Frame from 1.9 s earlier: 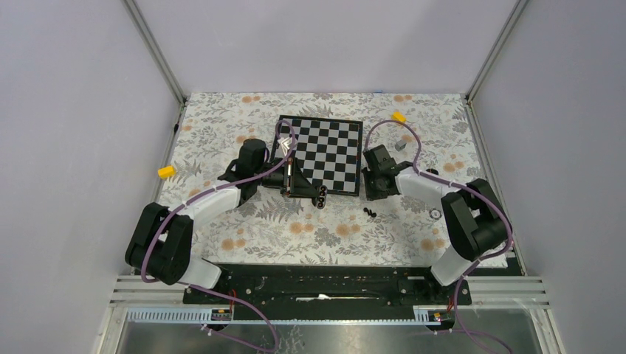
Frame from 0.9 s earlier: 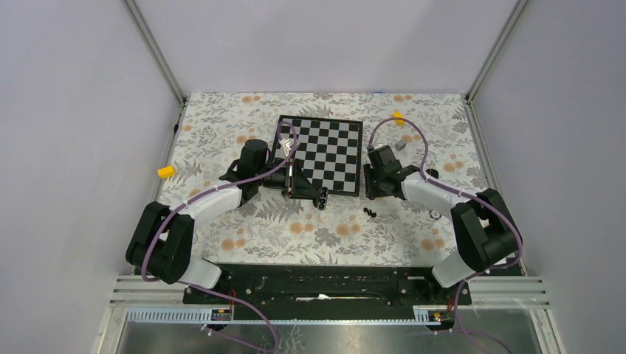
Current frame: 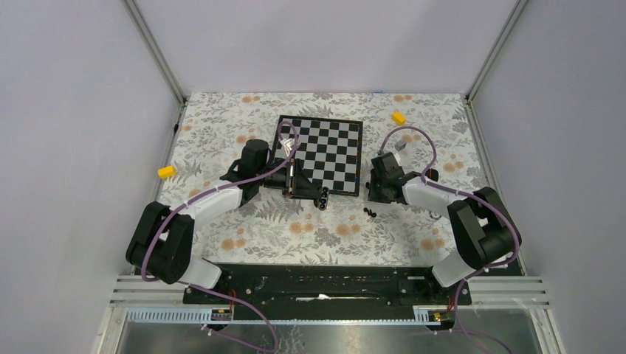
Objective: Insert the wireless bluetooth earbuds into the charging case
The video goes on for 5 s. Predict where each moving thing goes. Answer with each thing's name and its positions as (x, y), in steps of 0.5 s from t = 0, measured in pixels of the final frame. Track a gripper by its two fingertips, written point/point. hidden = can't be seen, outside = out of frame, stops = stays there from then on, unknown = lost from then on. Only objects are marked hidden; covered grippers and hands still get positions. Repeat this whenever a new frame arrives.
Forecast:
robot's right gripper: (371, 197)/(376, 198) (370, 191)/(377, 192) (371, 189)/(376, 189) (372, 191)/(378, 191) (376, 194)/(385, 195) (376, 189)/(384, 190) (379, 185)/(387, 185) (383, 182)/(391, 182) (381, 183)/(388, 184) (376, 185)/(384, 186) (375, 186)/(381, 187)

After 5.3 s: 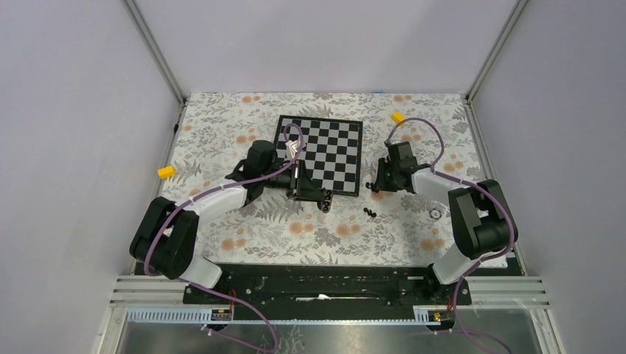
black charging case: (326, 200) (327, 200) (329, 200) (334, 201) (335, 201) (341, 191) stops
black earbud: (375, 188) (374, 187) (373, 186) (374, 191) (378, 199) (357, 190) (355, 189) (352, 188) (350, 188) (350, 188) hidden
robot's left gripper: (324, 199)/(326, 198) (324, 199)/(326, 198) (327, 200)/(329, 199) (332, 199)/(334, 198) (334, 200)/(336, 198) (340, 190)/(342, 189) stops
robot's right gripper: (375, 187)/(379, 187) (377, 190)/(379, 190) (376, 183)/(377, 183) (378, 188)/(379, 188) (382, 196)/(383, 197) (361, 186)/(361, 187) (353, 181)/(354, 182) stops

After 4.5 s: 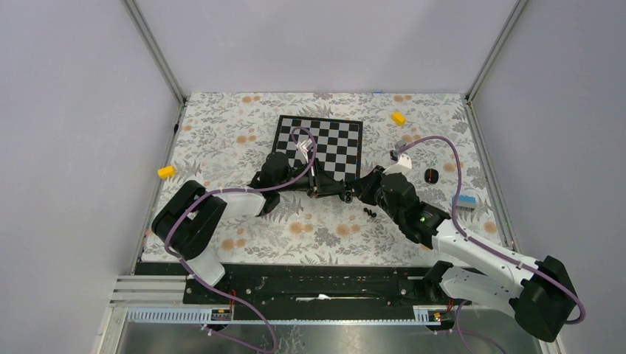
black charging case: (346, 192) (346, 192) (346, 192) (339, 193) (332, 195) (327, 196) stops
robot's left gripper: (344, 190)/(346, 189) (344, 190)/(346, 189) (344, 190)/(346, 189) (342, 195)/(344, 194) (327, 192)/(329, 191) (322, 195)/(324, 194) stops
robot's right gripper: (353, 182)/(354, 182) (350, 182)/(353, 183) (348, 181)/(356, 183) (366, 174)/(386, 179) (375, 207)/(389, 209) (373, 192)/(380, 194) (371, 185)/(377, 186) (370, 178)/(374, 179) stops

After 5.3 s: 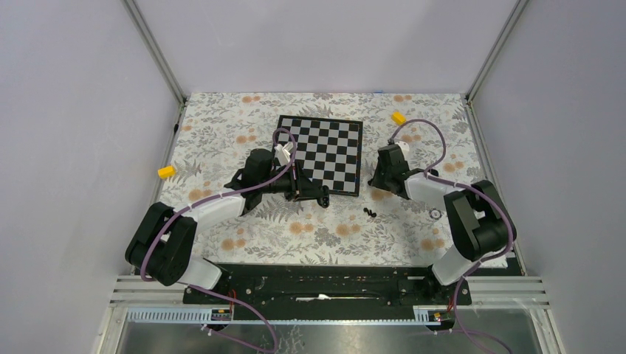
black earbud: (371, 183) (368, 182) (365, 180) (363, 179) (369, 177) (374, 193) (376, 206) stops
robot's right gripper: (374, 181)/(379, 182) (372, 180)/(378, 182) (368, 179)/(373, 180) (366, 176)/(367, 177) (373, 176)/(373, 176) (379, 187)/(379, 187) (379, 203)/(379, 203) (380, 199)/(385, 200) (381, 206)/(385, 208) (375, 205)/(381, 207) (376, 204)/(377, 204)

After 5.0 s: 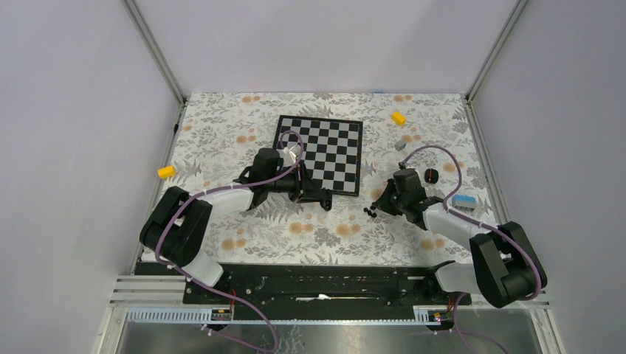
black charging case: (327, 199) (328, 209) (326, 214) (325, 215) (324, 218) (324, 221) (324, 224) (322, 227) stops
black earbud: (374, 206) (360, 200) (343, 209) hidden hidden hidden hidden hidden hidden hidden hidden
robot's left gripper: (325, 198)/(327, 196) (326, 207)/(329, 205) (325, 212)/(327, 210) (324, 214)/(326, 212) (324, 215)/(326, 212) (324, 216)/(326, 214) (323, 224)/(325, 222) stops
robot's right gripper: (376, 204)/(376, 204) (363, 192)/(363, 192) (344, 206)/(345, 206) (332, 215)/(332, 215) (326, 218)/(326, 217) (325, 220)/(325, 219) (323, 228)/(323, 228) (322, 232)/(322, 231) (321, 235)/(321, 235) (321, 239)/(320, 235) (323, 243)/(321, 233)

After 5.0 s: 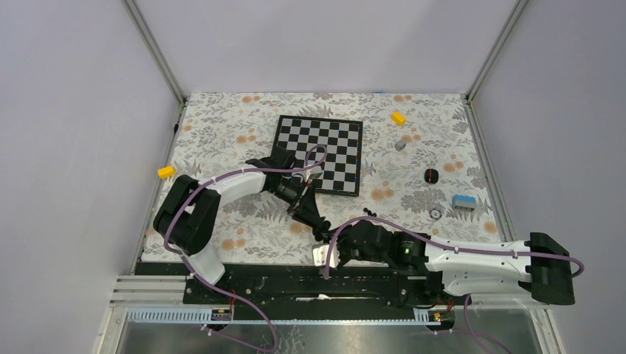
black charging case: (321, 230) (323, 227) (329, 217) (310, 196) (278, 169) (252, 149) (251, 151) (251, 156) stops
robot's left gripper: (321, 227)/(323, 225) (321, 227)/(323, 225) (324, 221)/(326, 220) (326, 218)/(329, 216) (279, 177)/(281, 175) (245, 146)/(247, 142) (247, 148)/(249, 145) (248, 156)/(250, 152) (251, 159)/(252, 155) (248, 162)/(252, 154) (232, 152)/(242, 140)
robot's right gripper: (323, 243)/(321, 233) (324, 237)/(325, 225) (361, 191)/(380, 188) (365, 191)/(389, 196) (363, 191)/(387, 196) (361, 187)/(384, 191) (365, 188)/(387, 192) (366, 188)/(388, 193) (367, 188)/(389, 193) (370, 191)/(394, 197) (386, 192)/(412, 200)

